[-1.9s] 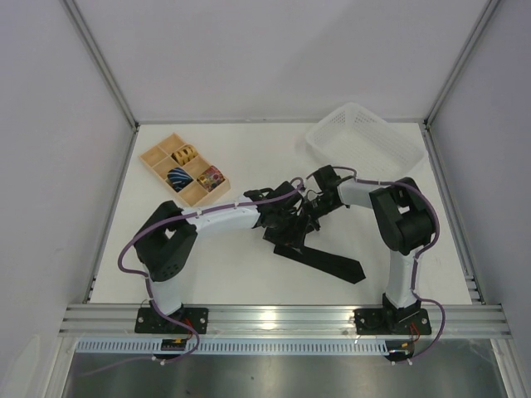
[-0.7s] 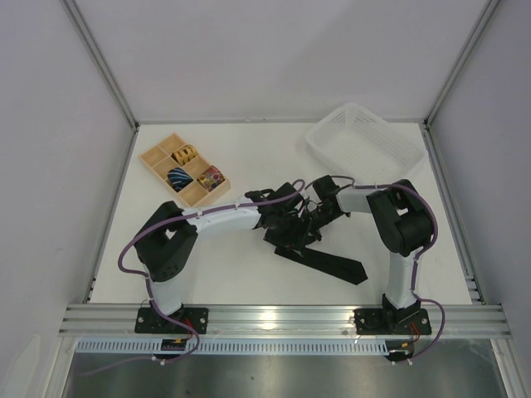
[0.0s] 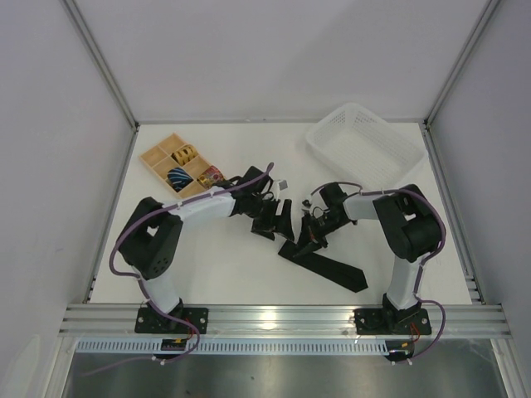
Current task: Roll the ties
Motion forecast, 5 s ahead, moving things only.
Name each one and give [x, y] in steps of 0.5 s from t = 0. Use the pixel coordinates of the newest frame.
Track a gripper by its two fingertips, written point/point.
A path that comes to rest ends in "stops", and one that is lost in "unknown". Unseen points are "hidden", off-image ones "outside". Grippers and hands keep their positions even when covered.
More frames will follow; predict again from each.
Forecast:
black tie: [324, 266] [324, 268] [324, 268] [326, 268] [317, 265] [310, 262] [305, 260] [302, 258] [304, 257] [307, 256] [311, 252]
robot's left gripper: [275, 238]/[293, 239] [280, 249]/[294, 250] [284, 248]/[293, 250] [291, 252]/[291, 252] [282, 249]/[282, 249] [272, 248]/[272, 248] [270, 247]/[270, 247] [272, 242]/[272, 242] [277, 242]/[277, 242] [286, 242]/[286, 242] [293, 244]/[298, 246]
robot's right gripper: [294, 255]/[294, 255] [295, 256]/[295, 256] [295, 255]/[295, 255] [296, 256]/[296, 256] [294, 250]/[294, 250] [286, 249]/[286, 249] [282, 251]/[282, 251] [280, 248]/[280, 248] [280, 247]/[280, 247] [287, 246]/[287, 246] [292, 248]/[292, 248]

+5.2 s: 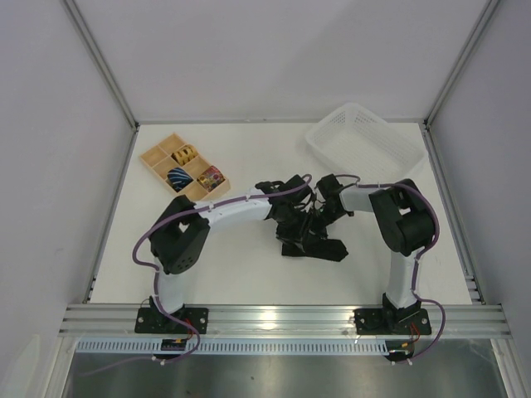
black tie: [314, 249] [308, 242] [300, 239] [296, 234] [292, 230] stops
robot's left gripper: [296, 248]/[305, 251] [309, 254]/[321, 257] [303, 252]/[316, 255] [296, 242]/[310, 245] [290, 235]/[305, 237] [289, 221]/[304, 221] [275, 198]/[294, 210] [260, 202]/[270, 226] [275, 215]/[278, 240] [277, 217]/[279, 241] [279, 217]/[281, 239]
robot's right gripper: [294, 247]/[294, 247] [296, 243]/[296, 243] [293, 234]/[293, 234] [292, 232]/[292, 232] [295, 224]/[295, 224] [296, 221]/[296, 221] [299, 219]/[300, 220] [301, 217]/[302, 218] [305, 218]/[305, 219] [305, 218]/[305, 218] [304, 209]/[304, 209]

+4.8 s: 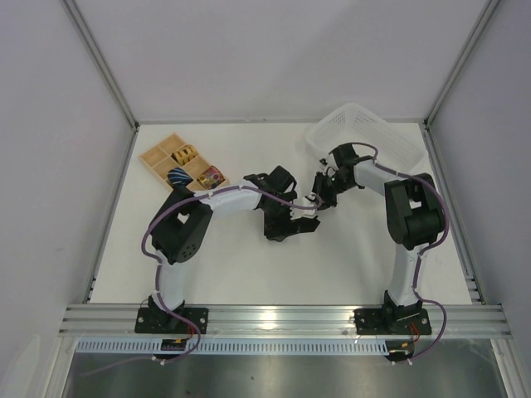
robot's left gripper: [279, 217]/[281, 240] [280, 221]/[281, 238] [279, 224]/[280, 242] [275, 219]/[280, 242] [260, 190]/[273, 205] [260, 193]/[270, 218] [275, 214]/[278, 238] [278, 224]/[280, 248] [279, 224]/[281, 246] [281, 230]/[282, 243] [282, 230]/[283, 243]
robot's right gripper: [304, 211]/[305, 211] [304, 207]/[304, 207] [295, 214]/[295, 214] [298, 217]/[298, 217] [297, 217]/[297, 217] [296, 217]/[297, 217] [298, 219]/[299, 220] [298, 217]/[299, 218] [300, 218]/[302, 218] [303, 222]/[304, 223] [302, 225]/[303, 225]

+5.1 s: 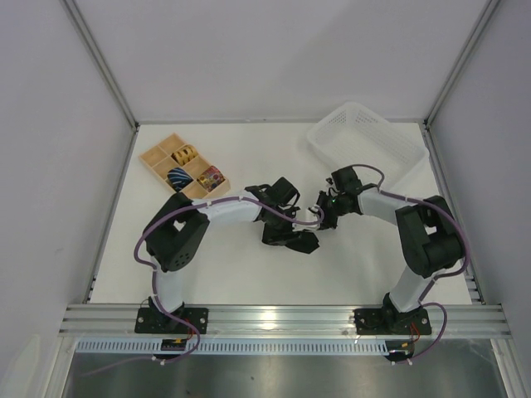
black tie: [290, 238] [291, 238] [293, 236] [294, 236] [295, 236] [295, 236] [295, 237] [296, 238] [296, 245] [295, 250] [295, 250]
robot's left gripper: [283, 231]/[283, 245] [283, 231]/[283, 246] [284, 232]/[284, 246] [282, 230]/[283, 255] [268, 192]/[278, 216] [244, 205]/[258, 206] [245, 214]/[259, 210] [252, 230]/[268, 223] [259, 243]/[273, 232] [265, 246]/[280, 235] [262, 254]/[278, 244]
robot's right gripper: [303, 229]/[303, 229] [306, 242]/[306, 242] [312, 235]/[312, 235] [314, 233]/[314, 233] [313, 232]/[313, 232] [274, 214]/[274, 214] [277, 229]/[277, 229] [283, 228]/[283, 228] [285, 233]/[285, 233] stops

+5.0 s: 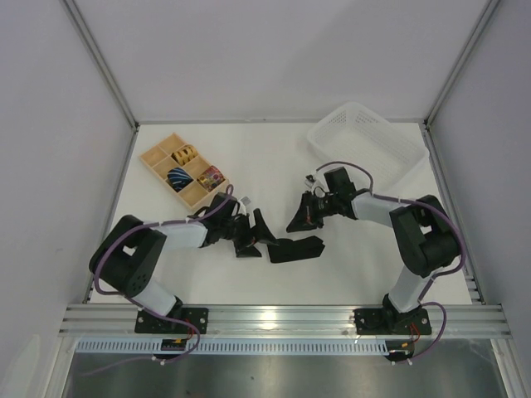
black tie: [295, 250] [294, 250] [293, 250] [291, 252] [290, 254] [289, 254] [273, 238] [244, 225] [211, 215] [200, 198] [199, 192]
robot's left gripper: [261, 254]/[278, 244] [264, 253]/[279, 243] [267, 254]/[282, 245] [270, 259]/[285, 249] [274, 257]/[289, 248] [276, 256]/[286, 252] [268, 245]/[275, 245] [233, 224]/[240, 225] [196, 210]/[203, 213] [188, 184]/[195, 187] [187, 181]/[193, 185]
robot's right gripper: [287, 230]/[287, 230] [286, 245]/[286, 245] [286, 246]/[286, 246] [287, 248]/[287, 248] [288, 249]/[288, 249] [288, 249]/[288, 249] [293, 245]/[293, 245] [297, 239]/[297, 239] stops

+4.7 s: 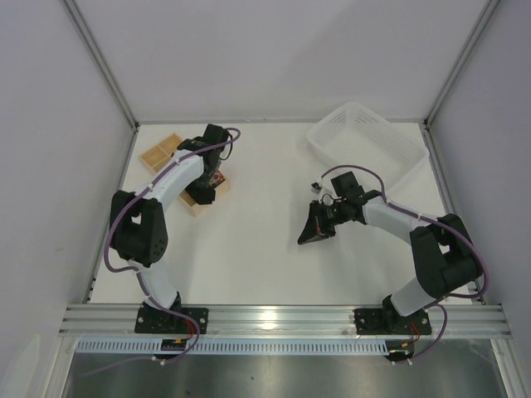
robot's left gripper: [187, 179]/[194, 184] [186, 184]/[192, 188] [188, 190]/[194, 194] [187, 191]/[195, 196] [182, 191]/[196, 200] [179, 192]/[195, 202] [180, 189]/[198, 198] [181, 189]/[195, 193] [182, 188]/[186, 188] [191, 198]/[193, 198] [192, 199]/[195, 199]
robot's right gripper: [299, 242]/[299, 242] [299, 242]/[299, 242] [299, 243]/[299, 243] [299, 244]/[299, 244] [299, 244]/[299, 244] [299, 245]/[299, 245] [297, 247]/[297, 247] [296, 248]/[296, 248] [295, 249]/[295, 249] [293, 251]/[293, 251] [290, 252]/[290, 252]

